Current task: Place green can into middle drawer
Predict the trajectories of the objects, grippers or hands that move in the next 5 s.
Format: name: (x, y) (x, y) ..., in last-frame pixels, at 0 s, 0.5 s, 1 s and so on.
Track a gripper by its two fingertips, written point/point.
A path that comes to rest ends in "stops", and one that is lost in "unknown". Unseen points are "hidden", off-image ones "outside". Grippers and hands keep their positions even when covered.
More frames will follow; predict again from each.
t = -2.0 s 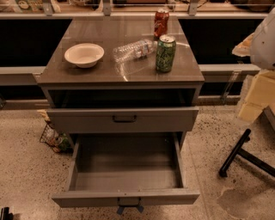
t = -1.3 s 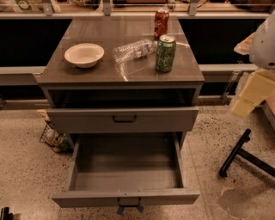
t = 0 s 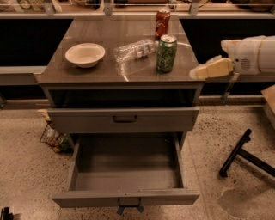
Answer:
green can: (166, 54) (166, 54) (166, 54) (166, 54) (166, 54) (165, 53) (158, 53) (158, 56) (158, 57) (160, 68) (157, 77)
robot gripper: (191, 75)/(222, 43) (184, 70)/(215, 40) (177, 66)/(208, 36) (169, 64)/(199, 35) (156, 68)/(186, 39) (148, 64)/(174, 38) (146, 56)/(157, 42) (149, 57)/(157, 44) (149, 58)/(157, 45) (151, 70)/(159, 54) (148, 79)/(157, 64)

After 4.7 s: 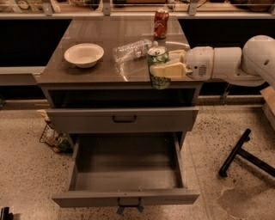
green can: (159, 68) (156, 81) (151, 98) (146, 117) (141, 136) (140, 155) (139, 162) (138, 167) (135, 166) (132, 164) (129, 163)
robot gripper: (150, 70)/(159, 55) (147, 83)/(156, 68) (143, 101)/(151, 85) (139, 122)/(146, 104) (135, 142)/(140, 123) (134, 161)/(138, 142) (134, 170)/(136, 151) (132, 175)/(134, 156) (129, 174)/(131, 156) (126, 171)/(128, 155) (124, 170)/(125, 155)

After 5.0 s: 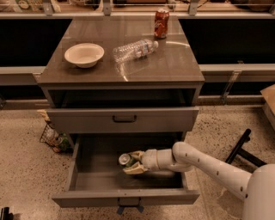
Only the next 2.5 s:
green can: (129, 163) (132, 168) (135, 172) stops
robot gripper: (124, 170)/(125, 155) (125, 177)/(129, 152) (127, 185)/(132, 150) (133, 179)/(141, 145) (145, 164)/(151, 147) (156, 154)/(158, 148)

